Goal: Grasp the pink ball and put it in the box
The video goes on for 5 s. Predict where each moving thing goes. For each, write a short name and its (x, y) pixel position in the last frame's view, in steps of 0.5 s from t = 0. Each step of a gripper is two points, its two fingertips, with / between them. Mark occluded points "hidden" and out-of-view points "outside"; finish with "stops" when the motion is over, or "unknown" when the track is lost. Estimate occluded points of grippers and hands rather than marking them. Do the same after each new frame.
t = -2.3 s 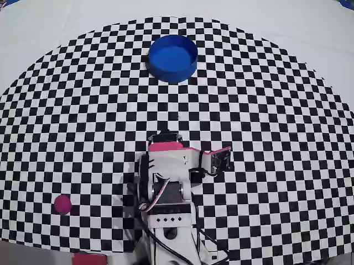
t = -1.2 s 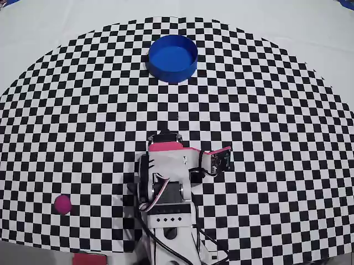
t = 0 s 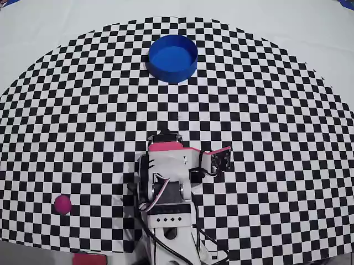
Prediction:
gripper: (169, 118)/(169, 118) (169, 118)/(169, 118) (169, 118)/(169, 118) (169, 118)/(169, 118) (169, 118)/(169, 118) (169, 110)/(169, 110) (167, 81)/(167, 81) (168, 67)/(161, 62) (170, 65)/(156, 65) (170, 64)/(145, 66) (165, 64)/(140, 66)

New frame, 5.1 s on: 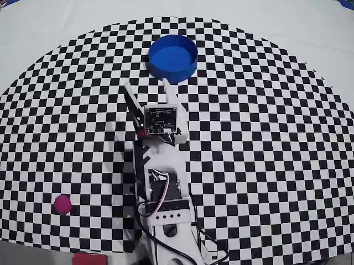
gripper: (161, 64)/(136, 67) (127, 70)/(103, 78) (99, 81)/(77, 93) (74, 96)/(54, 111) (55, 113)/(38, 131) (41, 129)/(28, 149) (30, 148)/(20, 169) (23, 164)/(16, 186) (25, 169)/(18, 191) (29, 173)/(22, 194) (33, 174)/(27, 195)

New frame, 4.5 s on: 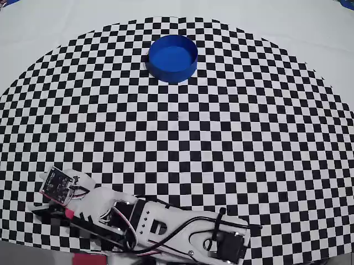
gripper: (29, 173)/(22, 194) (33, 174)/(27, 195) (38, 174)/(32, 194) (41, 176)/(35, 196) (45, 179)/(39, 198) (49, 182)/(43, 201) (52, 184)/(46, 203) (53, 185)/(48, 204) (54, 185)/(48, 204) (56, 187)/(50, 205) (58, 188)/(52, 206)

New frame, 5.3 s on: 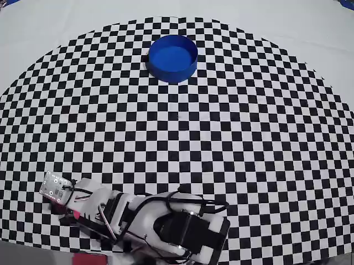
pink ball: (63, 204) (63, 204) (63, 204) (63, 204) (63, 204) (63, 204) (63, 204) (60, 202) (54, 198) (54, 190) (60, 171)
gripper: (55, 187)/(50, 205) (54, 186)/(48, 204) (52, 185)/(47, 204) (53, 186)/(47, 204) (53, 186)/(48, 205) (53, 186)/(48, 204) (54, 187)/(51, 196) (48, 183)/(45, 192) (40, 177)/(37, 187) (38, 170)/(35, 179) (47, 148)/(42, 157)

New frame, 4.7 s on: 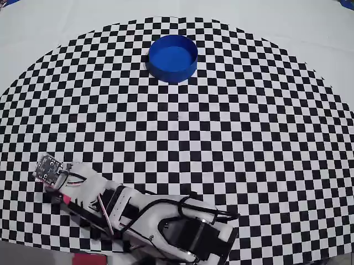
pink ball: (54, 185) (64, 161) hidden hidden hidden hidden hidden hidden hidden hidden hidden
gripper: (41, 164)/(37, 173) (54, 137)/(48, 146) (72, 119)/(65, 127) (87, 108)/(78, 115) (104, 93)/(94, 99) (126, 81)/(116, 86) (146, 77)/(135, 81) (157, 76)/(146, 78) (170, 74)/(159, 75) (179, 73)/(168, 75) (182, 70)/(171, 71)

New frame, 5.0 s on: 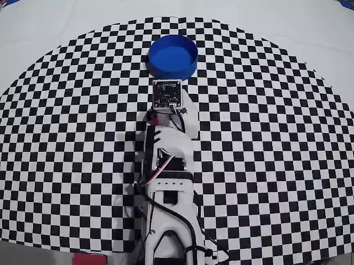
gripper: (182, 70)/(171, 71) (181, 62)/(170, 63) (181, 54)/(170, 55) (185, 47)/(174, 48) (186, 41)/(176, 42) (188, 36)/(178, 37) (188, 34)/(178, 35) (189, 33)/(179, 34) (188, 30)/(178, 31) (183, 27)/(173, 28) (182, 25)/(172, 26)

